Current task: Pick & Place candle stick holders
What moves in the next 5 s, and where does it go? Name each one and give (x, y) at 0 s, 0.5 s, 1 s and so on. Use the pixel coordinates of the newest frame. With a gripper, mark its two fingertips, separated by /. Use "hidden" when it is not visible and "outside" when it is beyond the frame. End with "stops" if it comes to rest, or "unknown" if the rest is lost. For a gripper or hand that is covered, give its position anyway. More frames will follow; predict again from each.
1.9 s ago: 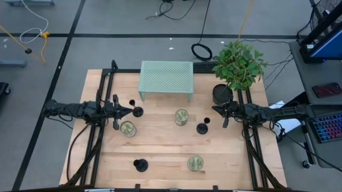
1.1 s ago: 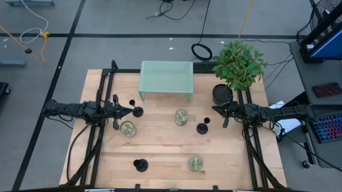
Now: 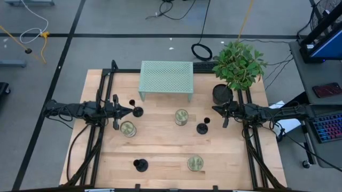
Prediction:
robot's right gripper: (212, 107)/(212, 107) (212, 107)/(212, 107) (212, 108)/(212, 107) (212, 107)/(212, 107) (212, 107)/(212, 107) (212, 108)/(212, 107) (212, 107)/(212, 107) (213, 106)/(213, 105) (210, 122)/(209, 115) (206, 128)/(204, 119) (203, 128)/(201, 122)

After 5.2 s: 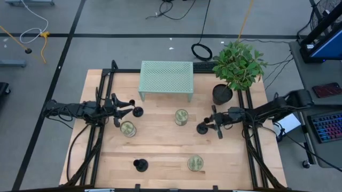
black candlestick holder: (204, 126) (200, 123) (188, 114) (182, 93) (178, 80) (181, 73) (184, 66) (186, 63) stops
robot's right gripper: (202, 126)/(201, 124) (198, 121)/(198, 120) (185, 114)/(185, 113) (183, 87)/(183, 87) (174, 73)/(175, 73) (182, 58)/(183, 58) (184, 58)/(184, 58) (183, 59)/(186, 58) (181, 59)/(187, 57) (182, 64)/(187, 61) (183, 68)/(188, 65)

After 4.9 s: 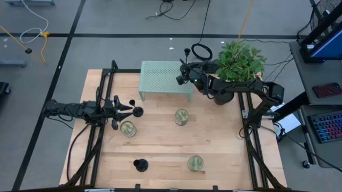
robot's left gripper: (133, 108)/(133, 113) (132, 107)/(132, 112) (130, 100)/(131, 105) (130, 96)/(132, 101) (132, 96)/(135, 105) (130, 97)/(134, 106) (131, 102)/(135, 110) (133, 102)/(138, 109) (137, 104)/(140, 108) (138, 104)/(139, 104) (142, 108)/(142, 108)
robot's right gripper: (183, 67)/(188, 64) (181, 83)/(185, 79) (177, 103)/(180, 99) (177, 107)/(180, 102) stops

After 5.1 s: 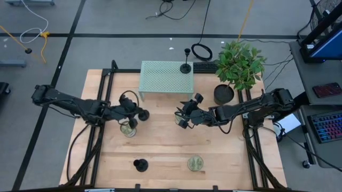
black candlestick holder: (141, 111) (148, 95) (156, 78) (163, 64) stops
robot's left gripper: (143, 109)/(143, 109) (155, 97)/(155, 98) (165, 73)/(166, 73) (164, 61)/(164, 61) (164, 58)/(164, 58) (165, 60)/(165, 60) (164, 59)/(165, 60) (162, 58)/(165, 62) (152, 62)/(155, 67) (143, 81)/(145, 86) (141, 109)/(141, 115)
robot's right gripper: (177, 107)/(180, 102) (176, 116)/(179, 112) (177, 120)/(178, 115) (177, 120)/(179, 115) (179, 122)/(180, 117) (179, 122)/(180, 117) (179, 122)/(180, 117) (179, 121)/(180, 117) (179, 121)/(180, 116) (179, 115)/(180, 111) (179, 115)/(180, 110)

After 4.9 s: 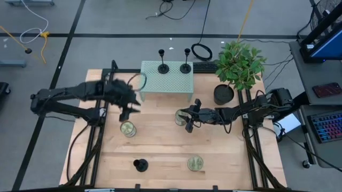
black candlestick holder: (141, 165) (141, 165) (141, 165) (141, 165) (141, 165) (144, 161) (148, 156) (153, 121) (147, 84) (144, 63) (146, 63)
robot's left gripper: (141, 105)/(141, 111) (140, 135)/(137, 141) (140, 153)/(135, 158) (142, 164)/(137, 169) (144, 164)/(139, 169) (142, 166)/(142, 166) (150, 156)/(150, 157) (155, 117)/(155, 118) (145, 77)/(145, 78) (144, 59)/(145, 60) (145, 59)/(145, 59)

